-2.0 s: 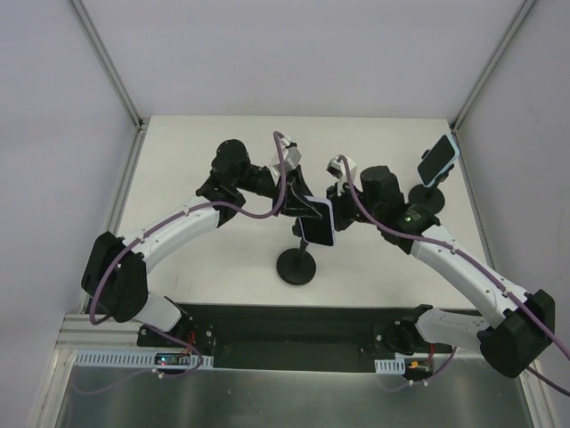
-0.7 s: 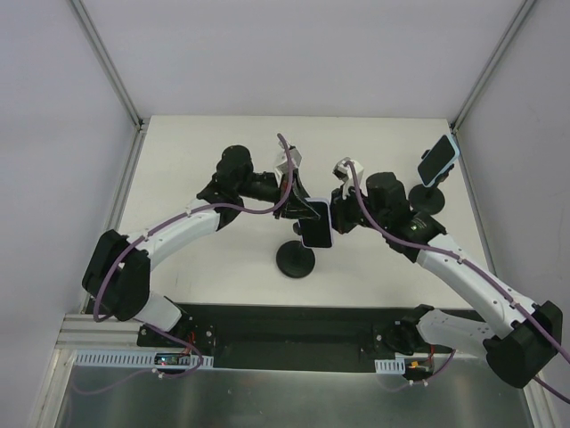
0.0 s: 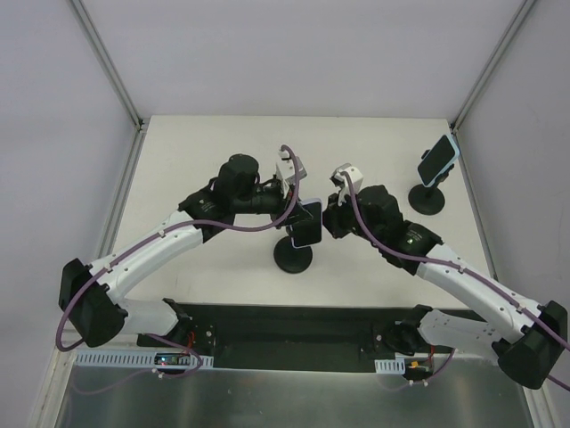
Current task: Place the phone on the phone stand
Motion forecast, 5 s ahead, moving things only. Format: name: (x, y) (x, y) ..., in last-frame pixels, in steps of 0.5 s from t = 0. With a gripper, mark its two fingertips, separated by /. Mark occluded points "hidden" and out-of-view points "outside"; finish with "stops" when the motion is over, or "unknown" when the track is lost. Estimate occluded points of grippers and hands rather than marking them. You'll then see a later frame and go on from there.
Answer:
robot's left gripper: (306, 211)/(308, 213) (309, 203)/(312, 205) (311, 210)/(314, 212) (307, 208)/(310, 210) (306, 201)/(309, 203) (308, 205)/(310, 207) (300, 215)/(302, 218) (301, 222)/(302, 225) (301, 220)/(302, 223) (308, 217)/(309, 220) (308, 214)/(310, 219)
robot's right gripper: (320, 215)/(320, 215) (331, 211)/(331, 211) (331, 218)/(331, 218) (326, 215)/(326, 215) (286, 233)/(301, 223) (337, 211)/(361, 199) (313, 226)/(320, 211) (302, 229)/(304, 215) (297, 230)/(297, 219) (302, 227)/(309, 219) (310, 236)/(325, 218)

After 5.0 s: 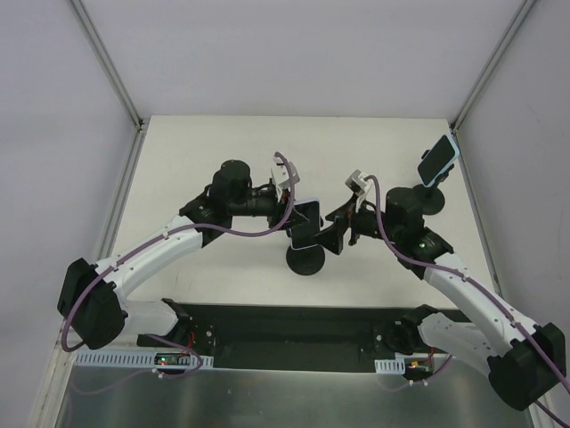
black phone with lavender case: (305, 224) (305, 222) (305, 222) (305, 224) (304, 223) (313, 217) (360, 204) (437, 202) (447, 195) stops
black round-base phone stand: (305, 248) (305, 248) (305, 248) (305, 249) (304, 250) (313, 246) (361, 230) (426, 235) (429, 229) stops
robot's left gripper: (307, 213)/(310, 220) (288, 202)/(296, 223) (273, 188)/(279, 213) (272, 200)/(276, 226) (275, 202)/(278, 229) (275, 202)/(278, 230) (280, 209)/(281, 237) (283, 214)/(284, 243) (292, 228)/(293, 260) (285, 224)/(293, 260) (286, 228)/(293, 265)
robot's right gripper: (311, 237)/(325, 218) (316, 224)/(334, 207) (305, 209)/(314, 195) (305, 209)/(307, 204) (304, 211)/(306, 206) (305, 210)/(306, 209) (365, 197)/(367, 196) (447, 195)/(450, 196) (453, 187)/(456, 188) (456, 189)/(459, 190) (457, 189)/(461, 189)

